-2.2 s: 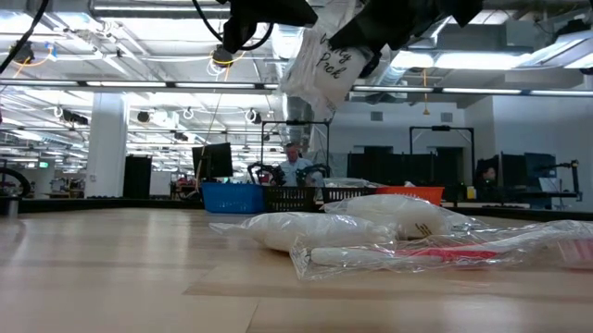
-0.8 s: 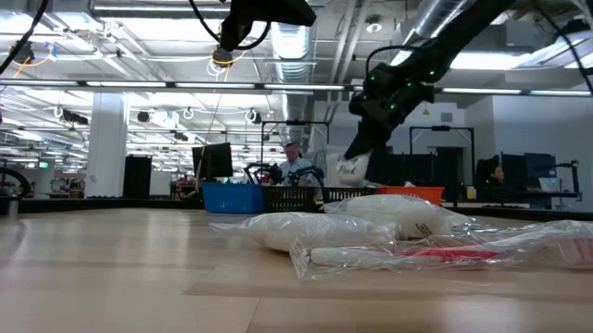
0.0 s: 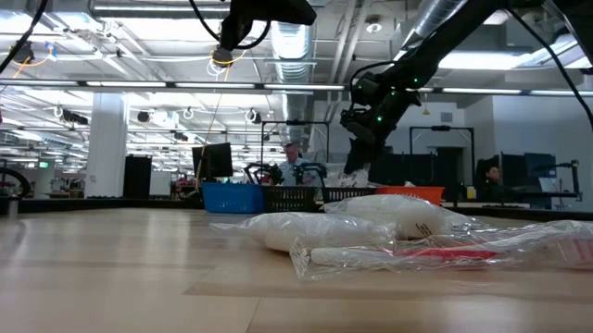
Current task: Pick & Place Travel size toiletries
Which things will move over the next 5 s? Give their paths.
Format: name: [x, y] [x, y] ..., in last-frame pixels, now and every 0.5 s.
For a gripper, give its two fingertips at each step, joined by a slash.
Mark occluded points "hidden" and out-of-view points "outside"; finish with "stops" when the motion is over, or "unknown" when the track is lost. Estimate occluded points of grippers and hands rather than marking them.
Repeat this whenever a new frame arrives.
clear bag of white cotton toiletries: [403, 216] [403, 216] [403, 216] [403, 216] [403, 216] [401, 216] [395, 215] [369, 218] [369, 218] [350, 204] [336, 217]
robot's left gripper: [313, 20]/[314, 19] [314, 19]/[315, 18] [315, 18]/[315, 17] [314, 17]/[315, 16] [331, 75]/[331, 75] [410, 119]/[411, 119] [389, 226]/[389, 225] [352, 167]/[352, 167] [348, 207]/[349, 207] [324, 224]/[324, 224] [321, 165]/[321, 165]
robot's right gripper: [345, 172]/[346, 173] [347, 172]/[351, 173] [348, 140]/[349, 139] [383, 77]/[383, 78] [410, 43]/[410, 44] [422, 27]/[422, 27] [422, 28]/[421, 28] [424, 34]/[424, 35] [418, 36]/[418, 37] [413, 48]/[412, 48] [413, 48]/[413, 49]

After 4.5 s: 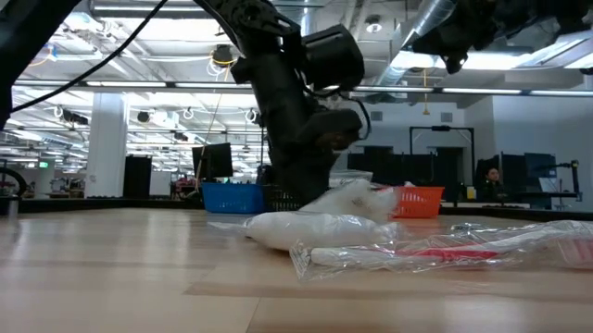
clear bag of white cotton toiletries: [350, 204] [336, 217] stops
wrapped blue and white toothbrush: hidden hidden hidden hidden [340, 200] [372, 172] [379, 165] [378, 164] [369, 160] [373, 115] [396, 142]
robot's left gripper: [324, 224]/[324, 224] [321, 165]/[321, 165] [322, 184]/[329, 192] [297, 218]/[305, 223] [309, 214]/[310, 214] [355, 177]/[355, 176] [357, 173]/[357, 173] [357, 172]/[357, 172] [355, 100]/[360, 95] [282, 7]/outside outside
robot's right gripper: [413, 48]/[412, 48] [413, 48]/[413, 49] [413, 49]/[413, 50] [414, 54]/[414, 54] [395, 99]/[388, 106] [390, 153]/[377, 157] [383, 164]/[375, 166] [386, 169]/[385, 169] [377, 163]/[376, 163] [372, 101]/[372, 101] [387, 153]/[388, 153]

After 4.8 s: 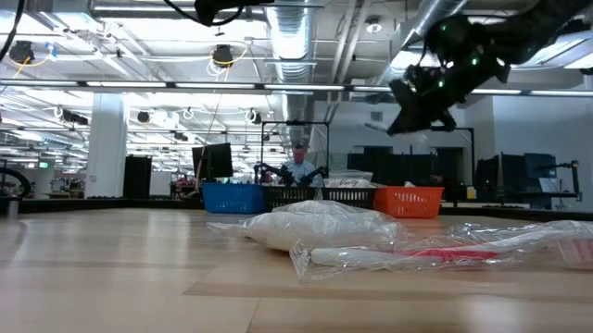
wrapped blue and white toothbrush: [397, 132] [394, 156] [391, 179] [389, 189] stops
robot's left gripper: outside outside outside outside outside outside outside outside outside outside [387, 8]/outside
robot's right gripper: [387, 132]/[388, 132] [382, 179]/[383, 179] [387, 195]/[389, 196] [385, 194]/[387, 194] [382, 176]/[389, 178] [386, 157]/[392, 159] [369, 176]/[369, 176] [379, 181]/[379, 181] [350, 154]/[350, 154] [385, 57]/[385, 57] [441, 72]/[441, 72]

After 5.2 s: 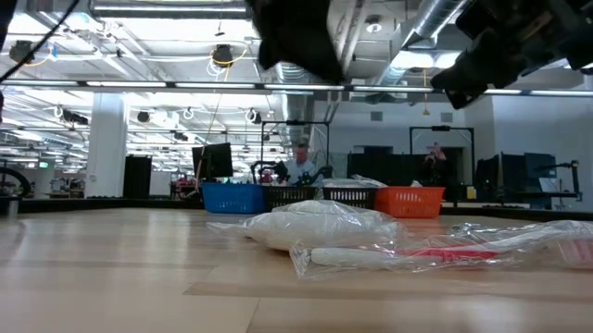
clear bag of white cotton toiletries: [334, 219] [334, 219] [334, 219] [334, 219] [335, 219] [340, 219] [343, 219] [345, 219] stops
robot's left gripper: [340, 82]/[342, 78] [285, 170]/[286, 170] [277, 197]/[289, 190] [277, 205]/[294, 193] [279, 209]/[298, 195] [282, 214]/[299, 201] [288, 210]/[303, 199] [287, 213]/[303, 201] [295, 212]/[309, 198] [301, 208]/[313, 193] [308, 222]/[320, 207]
robot's right gripper: [432, 83]/[432, 83] [412, 119]/[412, 119] [407, 150]/[407, 150] [402, 156]/[402, 156] stops

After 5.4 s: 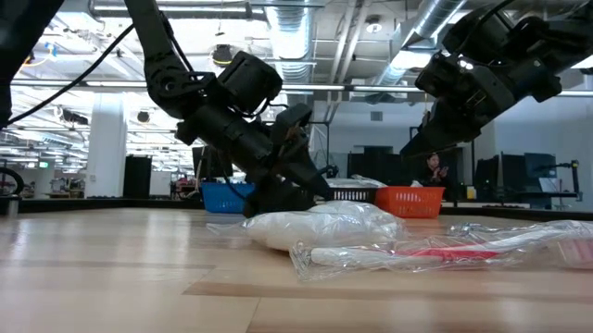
clear bag of white cotton toiletries: [351, 219] [351, 219] [353, 219] [353, 219] [353, 219] [353, 219] [370, 190] [363, 111] [357, 32] hidden hidden
robot's left gripper: [320, 216]/[330, 201] [324, 212]/[334, 197] [330, 204]/[336, 196] [326, 205]/[338, 193] [338, 204]/[351, 189] [349, 216]/[358, 207] [360, 151]/[360, 151] [347, 34]/[347, 33] outside outside outside
robot's right gripper: [401, 154]/[401, 154] [401, 153]/[401, 153] [400, 153]/[400, 153] [400, 153]/[400, 153] [399, 151]/[399, 151] [401, 153]/[401, 153] [402, 154]/[401, 154] [399, 156]/[399, 156] [409, 70]/[409, 70] outside outside

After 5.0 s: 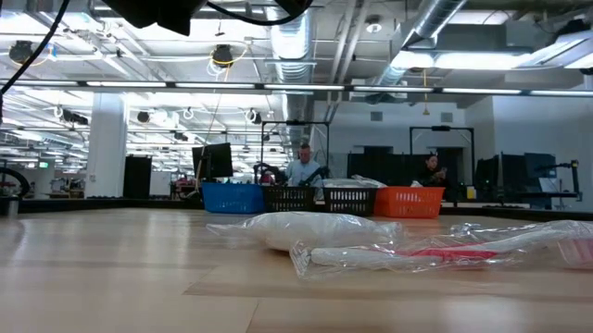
clear bag of white cotton toiletries: hidden hidden hidden hidden [352, 7] [341, 2] hidden hidden hidden hidden [331, 53]
robot's left gripper: outside outside outside outside outside outside outside outside outside outside [298, 4]/outside
robot's right gripper: outside outside outside outside outside outside outside outside outside outside [343, 76]/[343, 76]

